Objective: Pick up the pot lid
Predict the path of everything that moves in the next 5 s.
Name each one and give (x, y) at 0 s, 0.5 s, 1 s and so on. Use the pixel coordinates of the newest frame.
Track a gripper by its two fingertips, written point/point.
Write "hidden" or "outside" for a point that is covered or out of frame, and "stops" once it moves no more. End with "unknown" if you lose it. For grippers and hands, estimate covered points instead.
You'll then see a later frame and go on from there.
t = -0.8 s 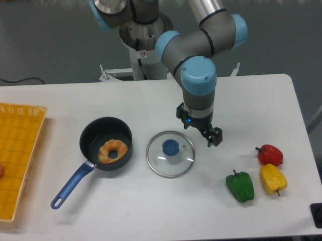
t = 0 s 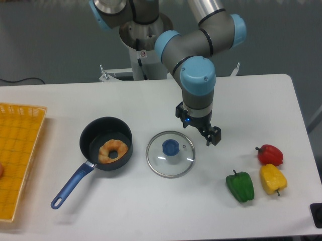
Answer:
gripper: (207, 143)/(186, 128) (207, 142)/(185, 127) (199, 144)/(177, 129) (193, 152)/(175, 134) (175, 161)/(169, 138) (166, 155)/(163, 132) (172, 159)/(168, 136) (174, 161)/(170, 138) (173, 162)/(169, 139) (173, 161)/(169, 141) (173, 159)/(170, 145)

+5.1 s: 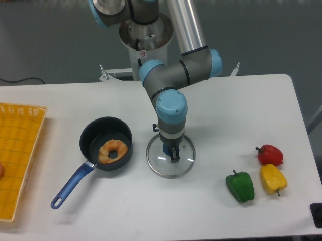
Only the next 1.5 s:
glass pot lid with blue knob: (171, 154) (171, 154) (173, 151) (176, 147)
gripper: (173, 159)/(170, 145) (172, 158)/(170, 146) (174, 155)/(171, 143) (177, 148)/(174, 136)

